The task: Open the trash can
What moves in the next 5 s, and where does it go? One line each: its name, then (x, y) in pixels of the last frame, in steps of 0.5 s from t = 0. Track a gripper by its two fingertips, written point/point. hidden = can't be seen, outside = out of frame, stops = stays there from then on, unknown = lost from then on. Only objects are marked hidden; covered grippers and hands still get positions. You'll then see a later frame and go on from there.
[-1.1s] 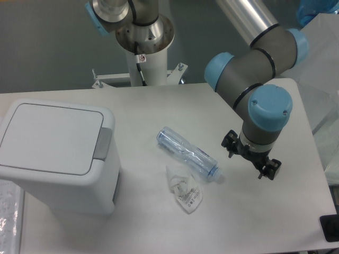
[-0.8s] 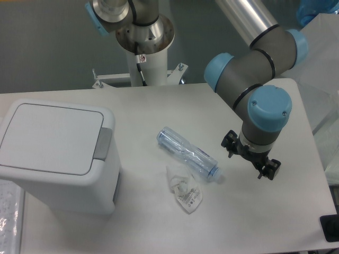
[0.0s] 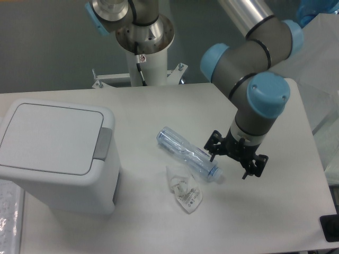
white trash can lid: (51, 139) (51, 139) (51, 139) (51, 139) (51, 139) (51, 139) (51, 139) (51, 139) (51, 139) (47, 136) (16, 115)
gripper: (242, 177)/(212, 161) (221, 169)/(188, 157) (179, 166)/(141, 148) (135, 161)/(97, 135) (133, 163)/(98, 139) (132, 162)/(98, 139) (133, 165)/(99, 142) (137, 167)/(103, 146) stops

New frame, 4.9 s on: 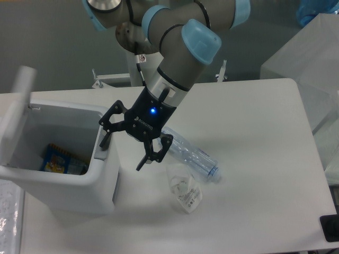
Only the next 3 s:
white trash can lid: (16, 116) (10, 115) (10, 120) stops
gripper: (137, 167)/(103, 146) (138, 167)/(104, 146) (176, 163)/(139, 142) (251, 169)/(216, 159) (269, 167)/(239, 152) (279, 169)/(249, 153) (276, 173)/(247, 156)

